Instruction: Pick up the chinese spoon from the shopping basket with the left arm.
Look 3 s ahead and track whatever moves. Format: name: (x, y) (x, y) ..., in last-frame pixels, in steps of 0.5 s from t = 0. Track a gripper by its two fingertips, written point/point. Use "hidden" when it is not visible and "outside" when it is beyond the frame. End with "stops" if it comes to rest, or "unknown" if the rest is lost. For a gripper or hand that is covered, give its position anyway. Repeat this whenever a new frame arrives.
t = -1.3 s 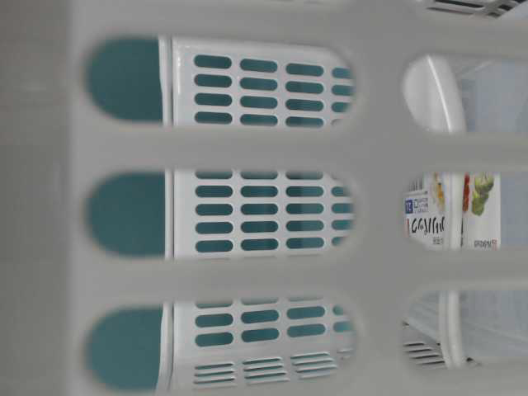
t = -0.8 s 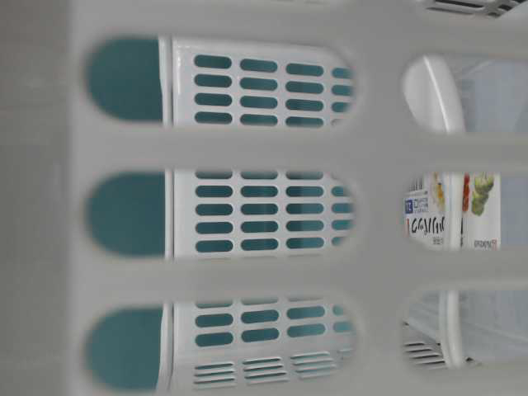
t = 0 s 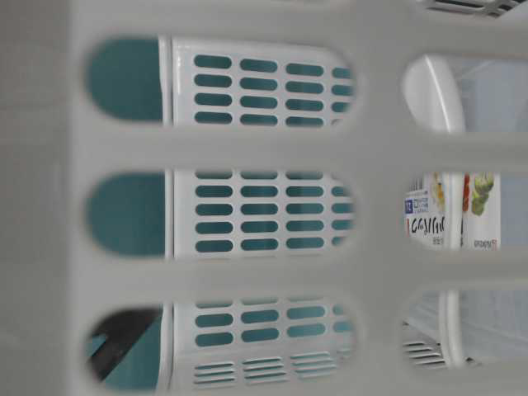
white chinese spoon: (441, 181) (441, 181) (443, 181) (431, 183) (402, 185) hidden hidden
black robot gripper: (175, 285)/(182, 295) (339, 234)/(344, 250) (453, 196)/(458, 216) (464, 181)/(470, 201) (428, 181)/(434, 198) outside outside

